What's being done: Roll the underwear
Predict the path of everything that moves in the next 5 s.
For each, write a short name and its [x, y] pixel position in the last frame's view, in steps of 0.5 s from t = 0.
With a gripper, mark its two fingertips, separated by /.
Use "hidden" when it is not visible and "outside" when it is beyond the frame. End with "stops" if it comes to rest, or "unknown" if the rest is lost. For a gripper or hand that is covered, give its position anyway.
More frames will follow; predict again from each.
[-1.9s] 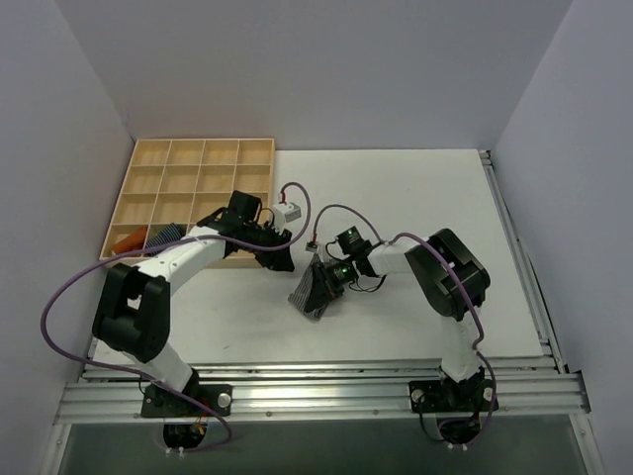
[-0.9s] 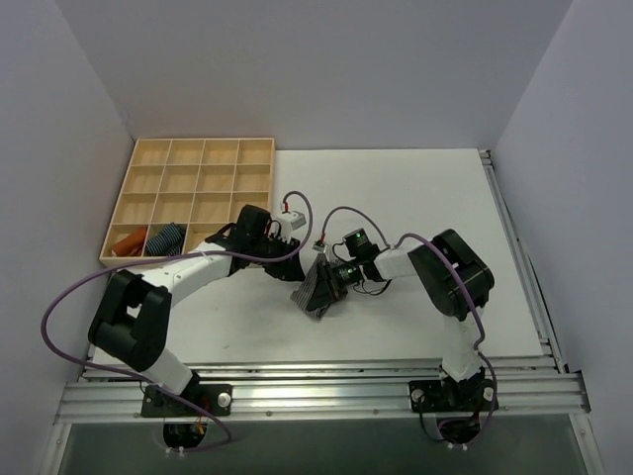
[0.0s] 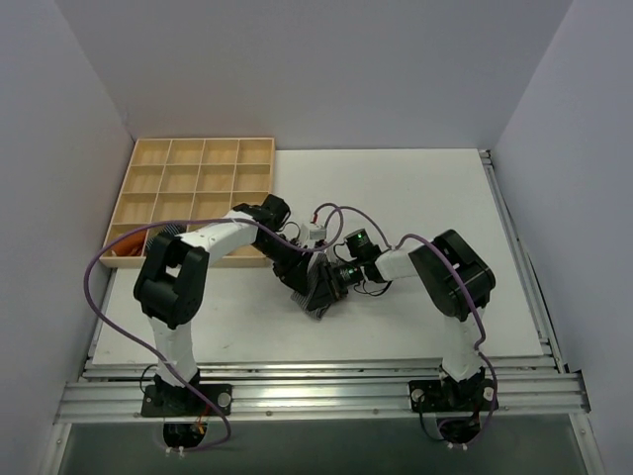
grey striped underwear: [316, 291] [321, 288] [328, 283] [336, 283] [326, 290] [315, 301] [317, 305] [324, 306] [328, 305] [325, 306] [322, 308]
left gripper: [304, 295]/[310, 291] [306, 296]/[311, 291] [312, 294]/[317, 290] [317, 292]/[321, 288] [301, 276]/[305, 274] [302, 277]/[306, 274] [312, 285]/[316, 283] [318, 289]/[322, 287] [316, 286]/[320, 284] [294, 241]/[300, 238] [289, 245]/[295, 240]
right gripper: [306, 309]/[311, 312] [310, 307]/[315, 310] [316, 304]/[321, 307] [323, 303]/[327, 306] [313, 309]/[317, 313] [305, 322]/[309, 326] [308, 327]/[312, 331] [318, 330]/[321, 334] [319, 331]/[322, 335] [314, 332]/[318, 336] [312, 333]/[315, 337]

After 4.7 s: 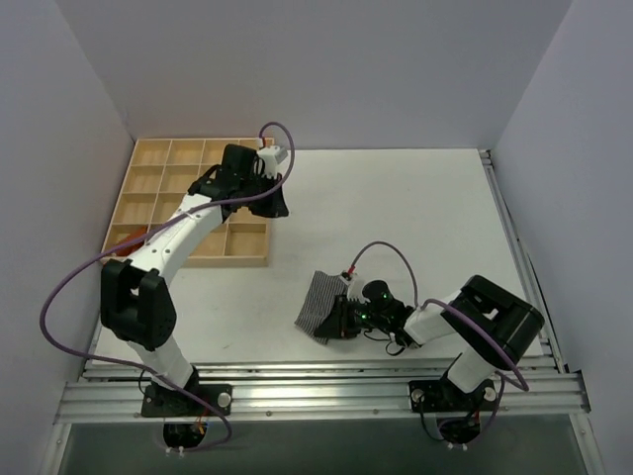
grey striped underwear: [323, 307] [322, 308] [320, 309] [319, 310] [322, 304] [329, 302] [335, 300] [338, 299] [341, 304] [341, 305] [341, 293]
left gripper: [283, 217]/[289, 214] [292, 260]/[298, 255] [301, 304]/[308, 296] [306, 326]/[313, 318] [309, 321]/[314, 315] [315, 312]/[320, 307] [320, 303]/[325, 298] [321, 306]/[326, 300] [322, 311]/[328, 305] [322, 312]/[328, 307] [306, 295]/[312, 292]
right gripper: [313, 333]/[316, 337] [311, 333]/[315, 337] [309, 333]/[313, 337] [308, 333]/[312, 337] [309, 328]/[314, 332] [318, 317]/[326, 324] [327, 306]/[338, 315] [324, 317]/[335, 322] [327, 319]/[337, 323] [327, 318]/[337, 322] [326, 294]/[334, 302]

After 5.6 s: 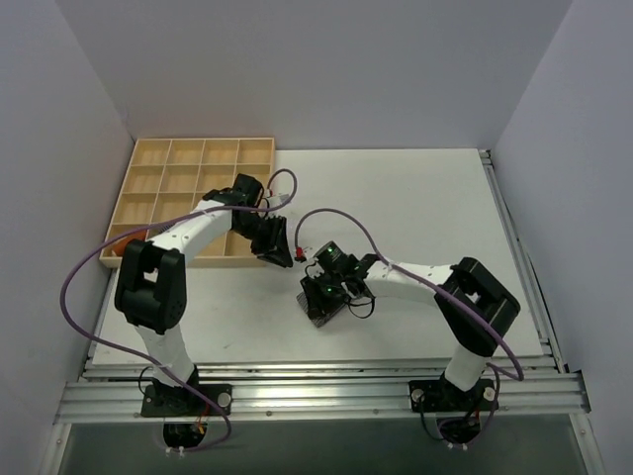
grey striped underwear: [324, 300] [326, 293] [326, 293] [324, 293] [324, 293] [324, 293] [325, 293] [327, 290] [332, 283] [337, 278] [339, 276]
left gripper: [285, 267]/[293, 265] [279, 265]/[285, 264] [302, 284]/[307, 283] [307, 273]/[311, 270] [300, 294]/[305, 291] [305, 297]/[310, 294] [306, 298]/[311, 295] [309, 295]/[314, 294] [314, 292]/[318, 290] [319, 288]/[323, 286] [321, 286]/[325, 284]
right gripper: [310, 317]/[316, 320] [312, 305]/[316, 308] [313, 305]/[317, 308] [313, 307]/[318, 310] [314, 307]/[318, 310] [314, 307]/[318, 310] [313, 307]/[318, 310] [313, 305]/[318, 308] [316, 298]/[321, 301] [322, 294]/[327, 297] [326, 293]/[331, 295]

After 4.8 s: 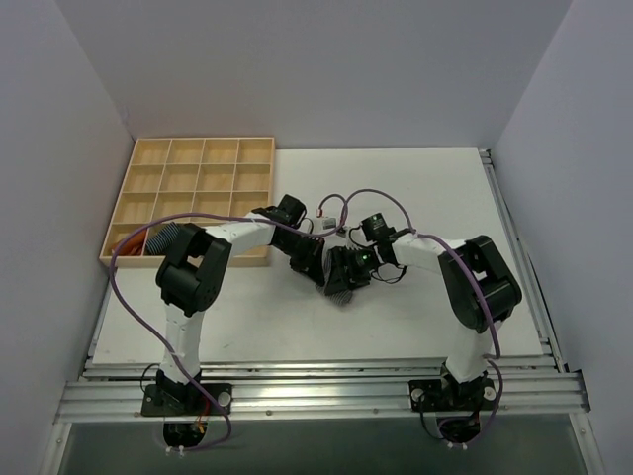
left gripper: [321, 286]/[325, 284] [321, 286]/[325, 284] [317, 284]/[321, 282] [302, 263]/[306, 261] [319, 271]/[323, 269] [324, 282]/[328, 279] stops
right gripper: [324, 293]/[329, 296] [330, 291]/[335, 294] [333, 289]/[337, 292] [330, 287]/[334, 291] [329, 287]/[333, 291] [329, 285]/[333, 289] [336, 279]/[342, 283] [341, 282]/[347, 289] [326, 300]/[335, 309] [327, 304]/[337, 313] [328, 310]/[338, 319]

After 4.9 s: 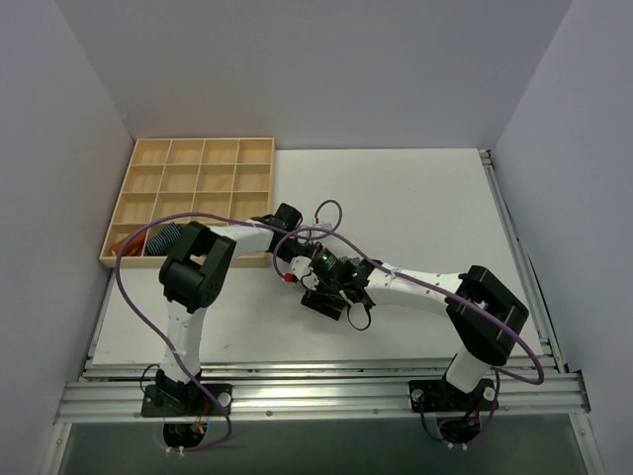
grey striped underwear: [337, 273] [336, 276] [323, 291] [325, 282] [325, 283] [326, 285] [328, 293] [334, 305] [333, 305] [335, 299] [336, 297]
left gripper: [326, 282]/[330, 279] [324, 282]/[328, 279] [291, 263]/[297, 260] [287, 255]/[292, 253] [299, 272]/[304, 270] [300, 276]/[312, 271] [289, 278]/[309, 270] [315, 311]/[322, 308] [320, 307]/[325, 304] [321, 300]/[326, 297] [324, 300]/[329, 297]
right gripper: [327, 311]/[337, 320] [331, 308]/[342, 314] [317, 306]/[329, 310] [316, 293]/[322, 297] [316, 292]/[320, 295] [317, 294]/[321, 298] [319, 302]/[324, 306] [322, 314]/[327, 318] [322, 314]/[327, 318] [320, 307]/[325, 310] [327, 298]/[333, 302]

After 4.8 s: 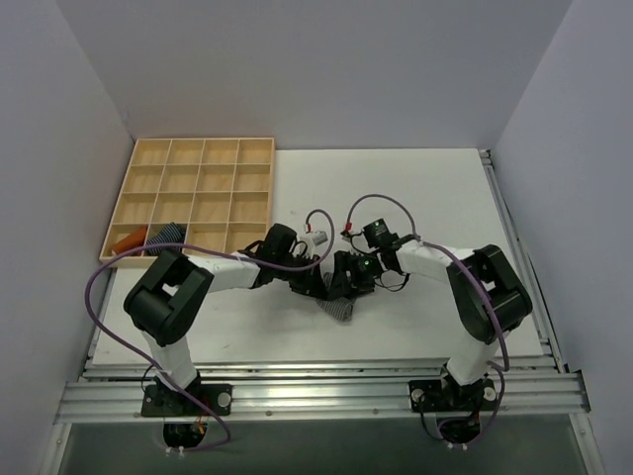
grey striped underwear: [336, 297] [336, 298] [336, 300] [337, 301] [343, 300] [341, 300] [332, 300] [328, 299] [325, 295] [322, 295] [319, 297]
left gripper: [324, 300]/[329, 297] [324, 300]/[329, 297] [324, 300]/[329, 297] [324, 300]/[329, 297] [324, 299]/[329, 296] [322, 300]/[327, 297] [318, 295]/[323, 293] [298, 277]/[304, 273] [294, 276]/[304, 275] [299, 282]/[309, 281] [304, 288]/[314, 287]
right gripper: [327, 298]/[333, 301] [326, 299]/[334, 305] [326, 300]/[334, 310] [329, 314]/[338, 323] [330, 306]/[341, 314] [323, 307]/[333, 314] [318, 300]/[328, 308] [318, 308]/[326, 315] [313, 302]/[320, 305] [310, 299]/[316, 302] [309, 298]/[314, 301]

